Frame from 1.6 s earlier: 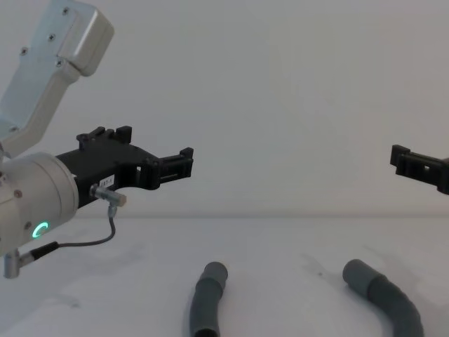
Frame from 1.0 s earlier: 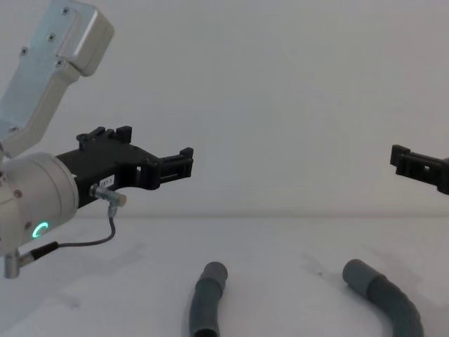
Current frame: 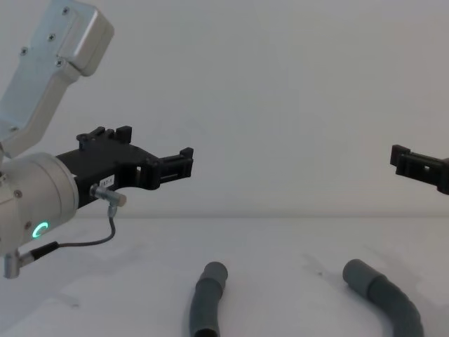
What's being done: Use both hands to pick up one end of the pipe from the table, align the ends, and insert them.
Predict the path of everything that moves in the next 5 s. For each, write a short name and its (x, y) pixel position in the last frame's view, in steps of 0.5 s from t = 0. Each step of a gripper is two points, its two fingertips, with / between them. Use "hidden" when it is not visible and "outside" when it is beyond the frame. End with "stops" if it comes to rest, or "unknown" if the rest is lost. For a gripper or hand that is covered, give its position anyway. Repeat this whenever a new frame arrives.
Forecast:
left gripper: (126, 131)/(188, 152) (126, 131)/(188, 152) (126, 131)/(188, 152) (126, 134)/(188, 156) (128, 147)/(190, 169) (140, 171)/(201, 192) (159, 200)/(221, 219) (167, 223)/(230, 243) (177, 248)/(240, 265) (185, 260)/(248, 276) (189, 268)/(251, 284)

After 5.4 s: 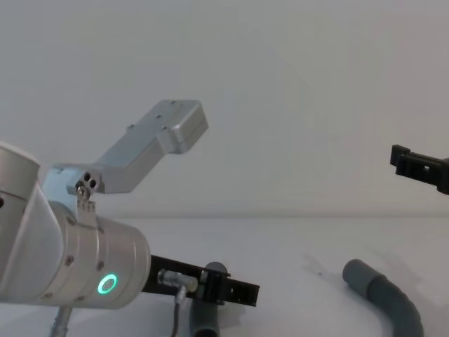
left gripper: (192, 274)/(254, 290) (201, 278)/(247, 290) (211, 281)/(237, 289) stops
right gripper: (397, 150)/(448, 138) (397, 150)/(448, 138) (397, 150)/(448, 138) (395, 153)/(448, 140) (391, 159)/(448, 146) (374, 186)/(441, 172) (362, 203)/(432, 187) (358, 223)/(426, 205) (354, 244)/(420, 225) (351, 266)/(415, 247) (352, 282)/(414, 260)

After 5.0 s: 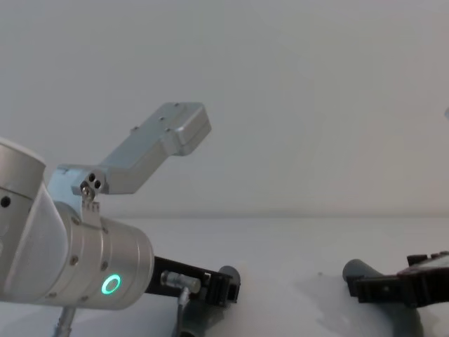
gray pipe with white connector: (208, 301) (208, 301) (208, 301) (208, 301) (208, 301) (208, 301) (208, 301) (208, 301) (209, 301) (209, 301) (221, 283)
gray pipe with wide cuff: (391, 300) (391, 300) (391, 300) (391, 300) (391, 300) (391, 300) (388, 301) (384, 303) (384, 302) (384, 302) (398, 282)
left gripper: (213, 282)/(235, 289) (213, 282)/(235, 289) (213, 282)/(235, 289) (213, 282)/(235, 289) (213, 282)/(235, 289) (213, 282)/(235, 289) (213, 282)/(235, 289) (213, 282)/(235, 289) (213, 282)/(235, 289) (214, 282)/(236, 289) (228, 263)/(250, 270)
right gripper: (352, 282)/(414, 260) (353, 289)/(415, 268) (353, 296)/(414, 275) (352, 300)/(413, 279) (351, 303)/(411, 282) (352, 303)/(407, 284) (364, 301)/(396, 287) (373, 300)/(391, 289) (372, 300)/(391, 288) (372, 299)/(391, 288) (385, 277)/(403, 265)

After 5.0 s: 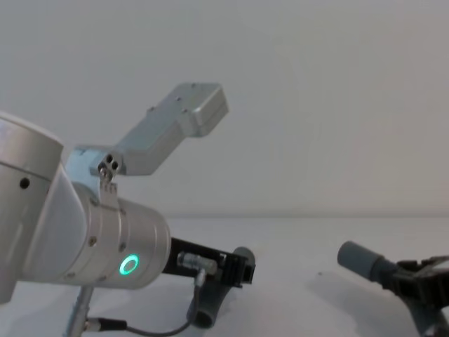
gray pipe with white connector: (221, 283) (228, 262) (236, 254) (242, 245) (247, 243) (247, 246) (245, 248) (247, 252) (250, 256) (253, 260) (255, 263)
gray pipe with wide cuff: (398, 282) (415, 260) (417, 253) (416, 246) (416, 243) (414, 245) (414, 252) (416, 259) (417, 263) (416, 265) (415, 266)
left gripper: (228, 263)/(250, 270) (236, 242)/(257, 251) (244, 234)/(265, 247) (253, 224)/(273, 241) (260, 220)/(278, 242) (262, 223)/(278, 247) (262, 224)/(276, 250) (264, 227)/(278, 254) (268, 231)/(281, 258) (271, 234)/(284, 263) (274, 237)/(286, 266)
right gripper: (385, 277)/(403, 265) (408, 260)/(423, 246) (415, 257)/(426, 238) (417, 253)/(424, 230) (419, 252)/(422, 226) (419, 255)/(420, 227) (418, 262)/(418, 234) (420, 268)/(419, 240) (422, 272)/(419, 244) (421, 274)/(418, 246) (420, 275)/(417, 247)

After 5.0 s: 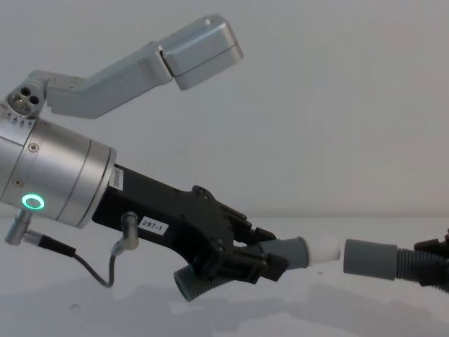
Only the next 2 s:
gray pipe with white connector: (255, 263) (257, 266) (259, 269) (260, 271) (260, 274)
gray pipe with wide cuff: (415, 266) (413, 268) (411, 269) (408, 273) (405, 277)
left gripper: (274, 237)/(286, 266) (277, 240)/(289, 270) (279, 244)/(291, 273) (281, 246)/(292, 275) (282, 249)/(293, 279)
right gripper: (420, 275)/(417, 247) (418, 277)/(415, 248) (416, 278)/(413, 249) (414, 283)/(410, 253) (411, 287)/(407, 256)

